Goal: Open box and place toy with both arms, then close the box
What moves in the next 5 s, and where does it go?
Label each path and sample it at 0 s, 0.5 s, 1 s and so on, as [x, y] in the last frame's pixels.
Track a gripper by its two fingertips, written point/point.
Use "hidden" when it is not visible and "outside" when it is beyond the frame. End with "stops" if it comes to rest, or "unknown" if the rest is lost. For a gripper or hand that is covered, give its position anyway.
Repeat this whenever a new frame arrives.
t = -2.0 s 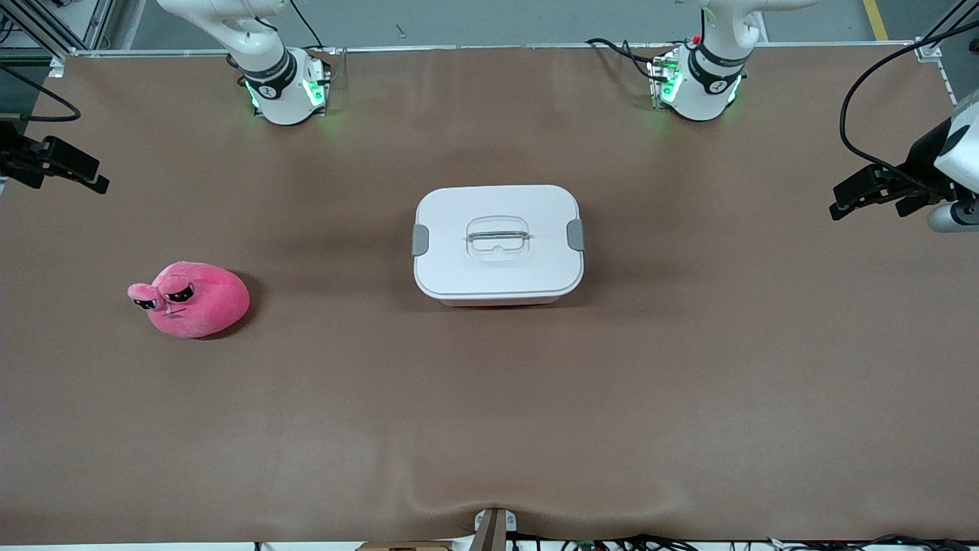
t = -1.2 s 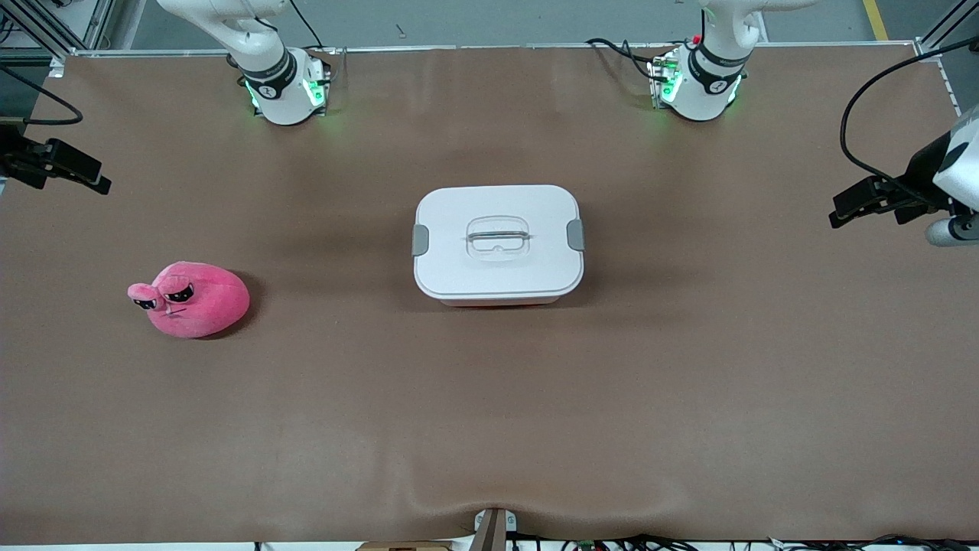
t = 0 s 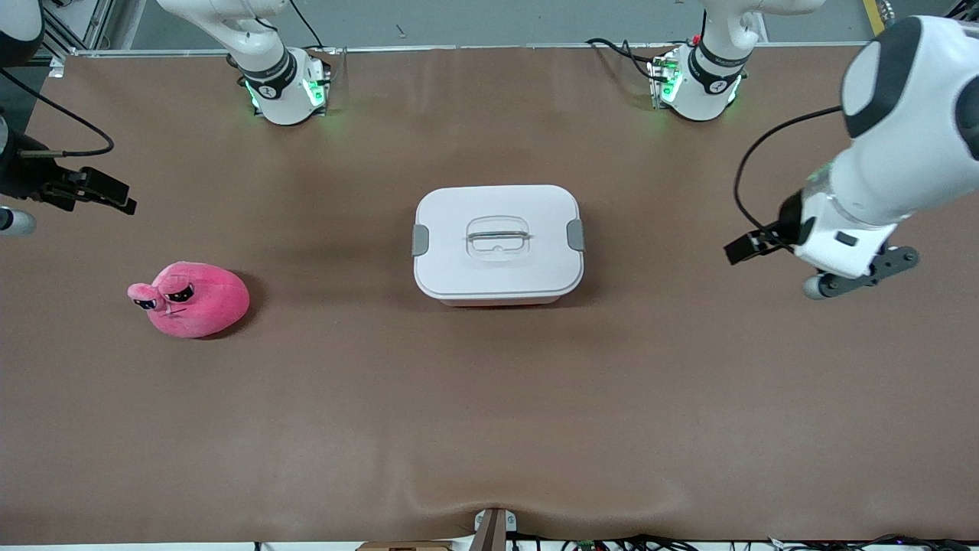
robot's left gripper: [730, 261]/[781, 243] [674, 259]/[717, 227] [608, 255]/[639, 215] [558, 251]/[577, 206] [511, 252]/[519, 208] [497, 255]/[499, 214] [500, 250]/[501, 230] [497, 251]/[497, 235] [496, 245]/[496, 241] [495, 243]/[495, 240] [506, 241]/[506, 237]
robot's right gripper: [75, 206]/[132, 209] [95, 252]/[149, 249] [132, 273]/[181, 257] [147, 286]/[192, 264] [151, 291]/[194, 269] [154, 296]/[197, 274] [158, 299]/[200, 277] [167, 295]/[195, 278] [176, 288]/[187, 280] stops

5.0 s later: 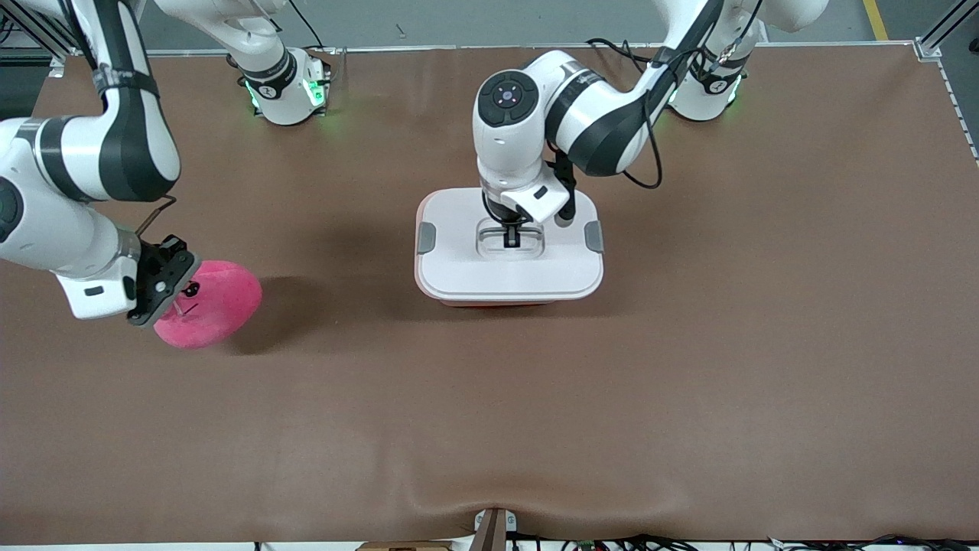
pink plush toy: [206, 303] [244, 306] [315, 298] [373, 265] [390, 256] [406, 246] [440, 244] [480, 246] [500, 248] stops
white box lid with handle: [509, 245] [548, 251] [599, 255] [654, 251] [687, 252] [721, 254] [729, 254] [728, 253] [725, 251] [690, 246] [642, 242]
robot's left gripper: [508, 240]/[508, 237] [545, 248]/[545, 244] [599, 252]/[598, 249] [658, 249]/[658, 246] [708, 254]/[708, 250] [731, 256]/[731, 252] [736, 255]/[736, 251] [735, 254]/[735, 250] [733, 253]/[733, 250] [697, 246]/[697, 243] [645, 241]/[645, 238]
robot's right gripper: [179, 286]/[183, 282] [223, 284]/[224, 278] [309, 261]/[308, 256] [377, 227]/[375, 222] [406, 209]/[404, 204] [415, 208]/[413, 203] [433, 203]/[427, 193] [465, 158]/[440, 118] [380, 192]/[376, 142] [275, 255]/[296, 202] [155, 276]/[197, 228]

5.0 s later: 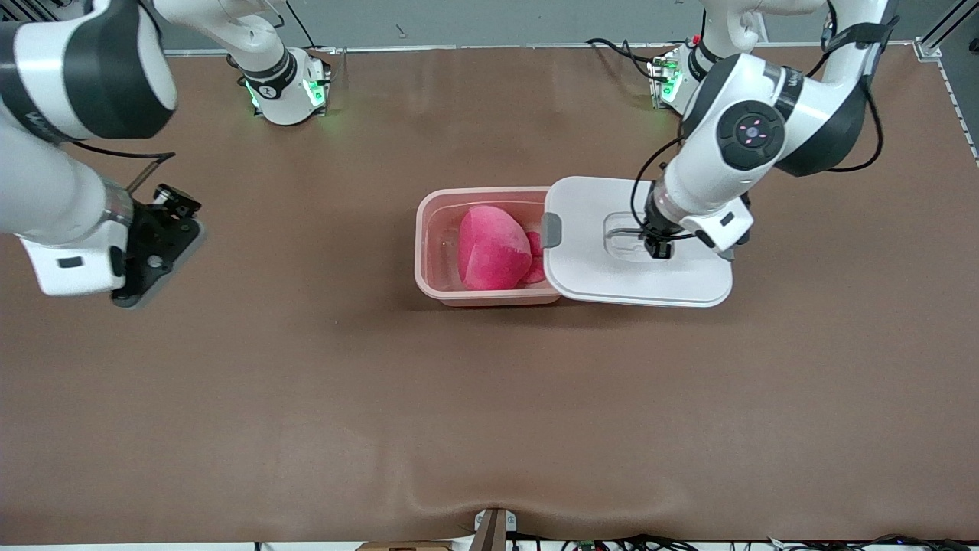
white box lid with handle: [638, 242] [589, 244] [540, 246] [517, 246] [508, 246] [498, 246] stops
robot's left gripper: [641, 242]/[641, 238] [579, 239]/[579, 235] [535, 243]/[534, 239] [514, 243]/[513, 240] [502, 240]/[502, 237] stops
robot's right gripper: [150, 273]/[193, 226] [82, 232]/[139, 199] [54, 200]/[119, 186] [71, 184]/[127, 181] [68, 182]/[125, 181] [52, 185]/[111, 185] [54, 190]/[114, 191] [54, 190]/[114, 191] [55, 193]/[114, 194] [47, 192]/[107, 194] [43, 192]/[103, 194]

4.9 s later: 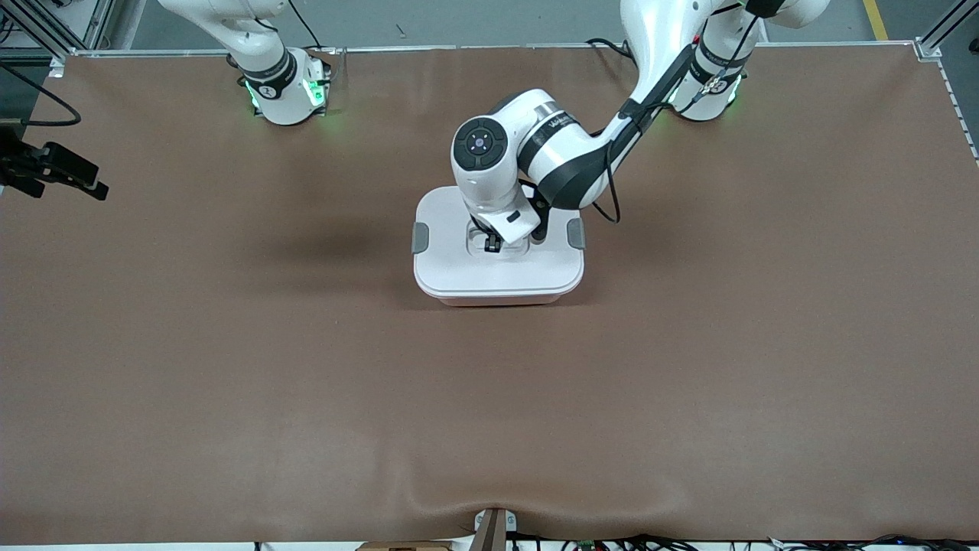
robot's left gripper: [496, 239]/[497, 236] [496, 239]/[497, 236] [497, 237]/[498, 234] [497, 238]/[498, 235] [498, 239]/[499, 235] [503, 243]/[507, 226] [498, 254]/[508, 212] [520, 263]/[532, 219] [568, 271]/[587, 226] [624, 277]/[651, 232] [693, 285]/[731, 248]
robot's right gripper: [44, 192]/[103, 194] [44, 192]/[104, 194] [48, 193]/[108, 194] [48, 193]/[108, 194] [50, 194]/[110, 196] [52, 195]/[111, 197] [53, 196]/[113, 197] [59, 199]/[118, 200] [59, 200]/[119, 201] [65, 200]/[124, 200] [67, 201]/[127, 200]

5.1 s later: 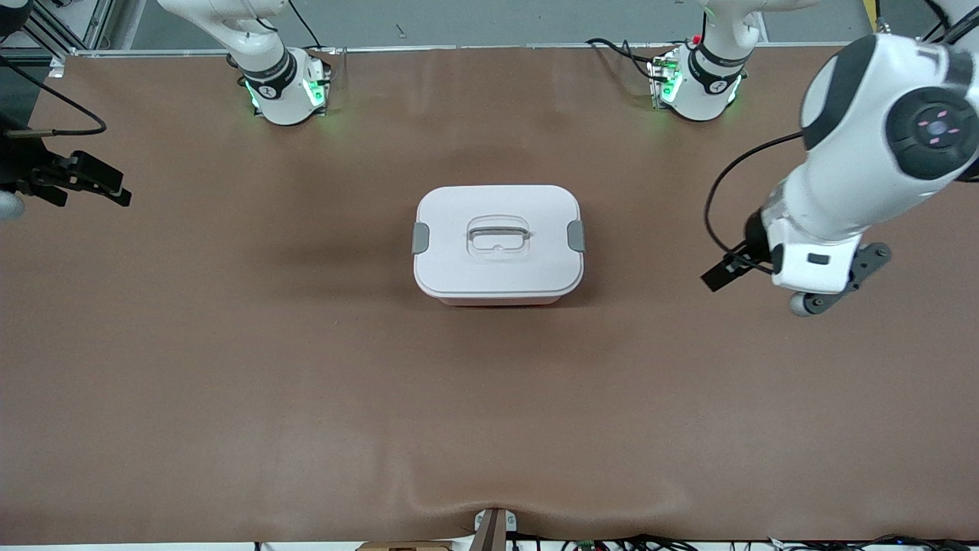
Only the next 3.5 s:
robot's left gripper: [710, 283]/[753, 250] [784, 272]/[844, 260] [828, 233]/[890, 222] [835, 198]/[899, 193] [859, 186]/[925, 187] [854, 185]/[920, 186] stops
robot's right gripper: [67, 201]/[127, 200] [67, 201]/[127, 201] [53, 202]/[112, 203] [47, 199]/[108, 200] [54, 195]/[115, 196] stops

